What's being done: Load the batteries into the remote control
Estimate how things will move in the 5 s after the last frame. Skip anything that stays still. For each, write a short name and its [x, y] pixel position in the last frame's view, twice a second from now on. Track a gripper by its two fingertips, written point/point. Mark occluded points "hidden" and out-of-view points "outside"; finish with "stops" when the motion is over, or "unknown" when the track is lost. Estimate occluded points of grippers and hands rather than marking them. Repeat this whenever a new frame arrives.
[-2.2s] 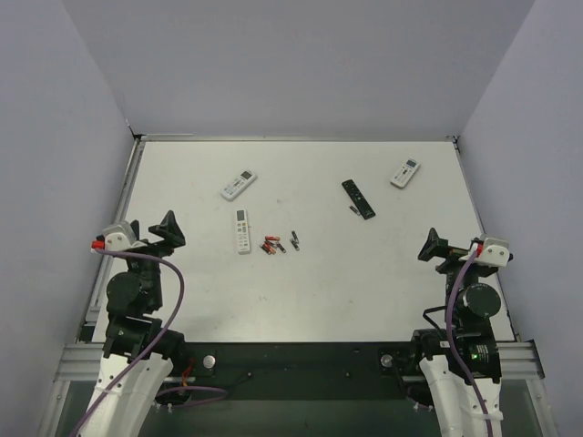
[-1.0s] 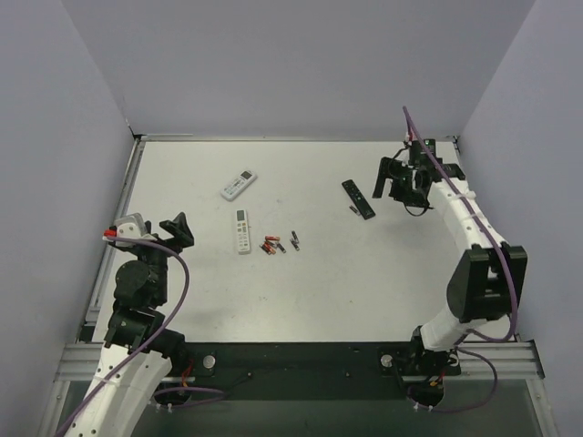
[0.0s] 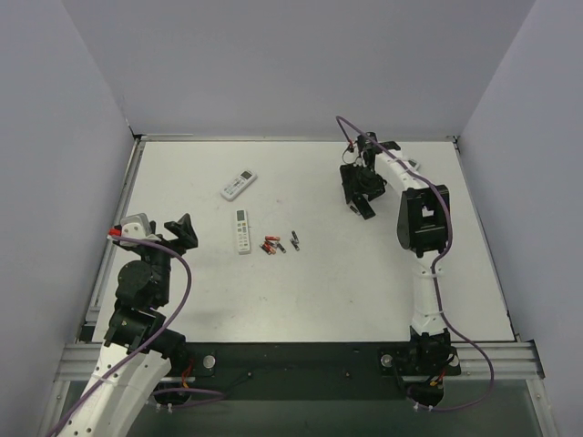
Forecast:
black remote control: [359, 199] [371, 199] [352, 206] [305, 227] [281, 239] [277, 239] [269, 240] [262, 240] [262, 238] [269, 222] [261, 221]
robot's left gripper: [154, 222]/[187, 214] [158, 223]/[191, 216] [204, 217]/[231, 220] [258, 208]/[273, 220] [275, 214]/[282, 227] [279, 222]/[281, 227] [263, 218]/[269, 214] [255, 229]/[264, 223] [255, 229]/[264, 221] [244, 207]/[256, 206] [263, 200]/[264, 209]
robot's right gripper: [349, 202]/[366, 200] [364, 201]/[373, 201] [358, 193]/[366, 193] [297, 234]/[303, 232] [279, 244]/[282, 240] [274, 246]/[276, 242] [272, 258]/[286, 244] [266, 268]/[281, 253] [271, 258]/[272, 256] [281, 239]/[282, 238] [270, 247]/[270, 246]

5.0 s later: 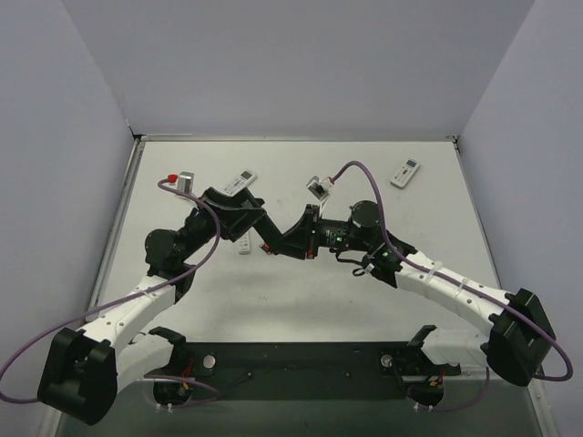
black remote control: [261, 221] [259, 222] [257, 223] [251, 228] [246, 232] [243, 232] [245, 234] [248, 236] [241, 229] [224, 214] [229, 231]
robot's left gripper: [262, 200]/[264, 209] [262, 201]/[261, 212] [263, 205]/[263, 208] [253, 207]/[256, 207] [243, 217]/[246, 216] [242, 218]/[246, 216] [243, 219]/[247, 217] [245, 222]/[249, 219] [245, 223]/[248, 220] [218, 201]/[222, 198] [227, 222]/[231, 220]
robot's right gripper: [270, 247]/[271, 246] [269, 245]/[269, 245] [267, 248]/[268, 248] [260, 254]/[274, 238] [245, 248]/[263, 226] [246, 248]/[255, 236] [249, 251]/[255, 243] [252, 254]/[259, 245] [253, 254]/[259, 246] [281, 291]/[287, 283] [310, 269]/[318, 264]

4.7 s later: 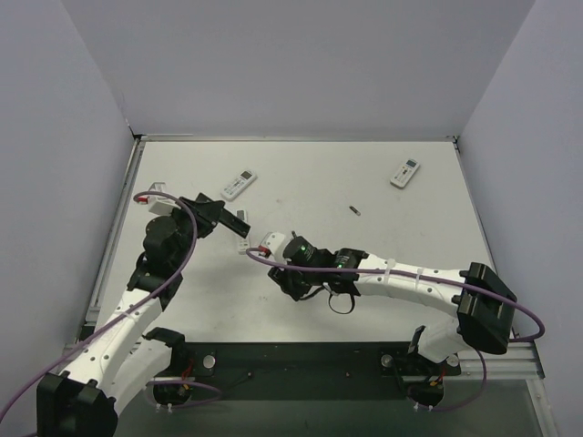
black remote control: [223, 215] [234, 242] [239, 247] [246, 252] [251, 255] [252, 258] [252, 259] [253, 259] [256, 258] [255, 255] [250, 254]
small black battery: [354, 210] [354, 210] [354, 210] hidden [354, 210] hidden hidden hidden [298, 236] hidden hidden
robot's left gripper: [218, 204]/[222, 201] [234, 229]/[237, 228] [241, 235]/[245, 235] [248, 238]/[252, 238] [255, 242]/[257, 241] [255, 245]/[258, 244] [255, 245]/[258, 245] [255, 247]/[258, 247] [259, 249]/[261, 248] [260, 239]/[262, 239] [252, 241]/[255, 241]
robot's right gripper: [285, 287]/[290, 279] [319, 271]/[327, 266] [313, 276]/[336, 265] [339, 221]/[361, 218] [351, 216]/[362, 214] [350, 212]/[358, 208] [353, 216]/[358, 214] [355, 217]/[356, 217] [331, 221]/[332, 221] [312, 259]/[313, 259] [344, 270]/[345, 270]

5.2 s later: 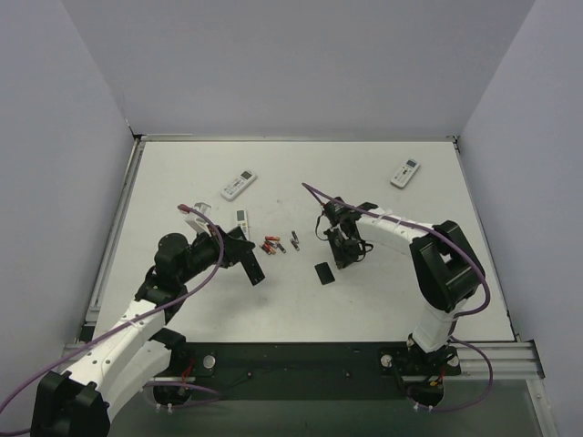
black remote control: [247, 256] [246, 257] [245, 257] [244, 259] [244, 260] [244, 260] [244, 260] [244, 260] [245, 261] [251, 256] [253, 245]
small black battery: [281, 247] [281, 247] [281, 247] [281, 247] [281, 247] [287, 256] [295, 268] [300, 274] [298, 271] [290, 249] hidden
robot's left gripper: [250, 243]/[254, 243] [250, 243]/[253, 244] [249, 244]/[253, 244] [247, 246]/[251, 246] [247, 248]/[250, 248] [247, 247]/[250, 247] [246, 247]/[250, 247] [246, 247]/[250, 247] [246, 249]/[250, 248] [254, 244]/[256, 243] [258, 226]/[260, 226]
robot's right gripper: [340, 267]/[341, 267] [334, 268]/[344, 265] [303, 237]/[309, 235] [283, 241]/[286, 239] [279, 247]/[282, 245] [284, 253]/[284, 253] [298, 277]/[300, 275] [295, 273]/[299, 270] [294, 272]/[294, 271] [284, 230]/[285, 229] [266, 246]/[266, 245]

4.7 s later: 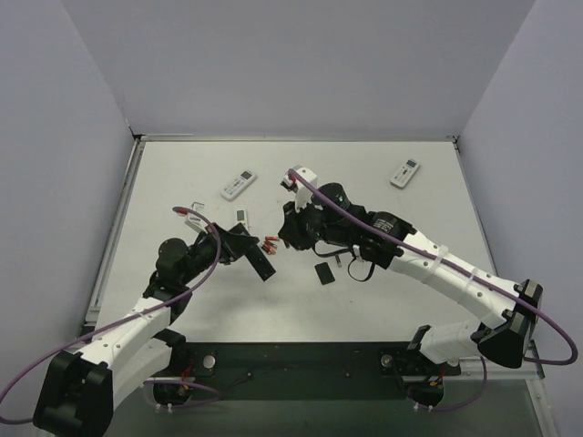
black remote control: [253, 252] [253, 238] [252, 237] [251, 237] [251, 236] [250, 238] [253, 244] [257, 246] stops
small black battery: [286, 243] hidden hidden hidden hidden hidden hidden [266, 259] [268, 263] stops
robot's left gripper: [255, 238]/[258, 238] [259, 222]/[260, 222] [258, 221]/[259, 221] [258, 221]/[259, 220] [257, 220]/[258, 220] [255, 222]/[256, 222] [255, 226]/[257, 226] [263, 234]/[264, 233] [267, 231]/[268, 231] stops
robot's right gripper: [280, 234]/[280, 233] [259, 242]/[260, 242] [257, 243]/[257, 243] [257, 243]/[258, 243] [259, 246]/[260, 246] [255, 252]/[260, 247] [251, 260]/[262, 247] [265, 259]/[272, 237] [272, 270]/[270, 255] [269, 264]/[268, 255] [268, 266]/[267, 258]

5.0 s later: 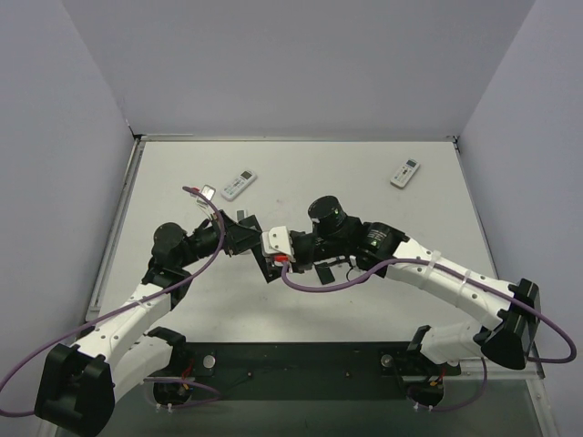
robot's right gripper: [268, 266]/[267, 258] [264, 263]/[264, 261] [263, 263]/[263, 262] [265, 268]/[265, 267] [268, 273]/[268, 272] [271, 266]/[270, 261] [262, 266]/[261, 261] [259, 267]/[259, 264] stops

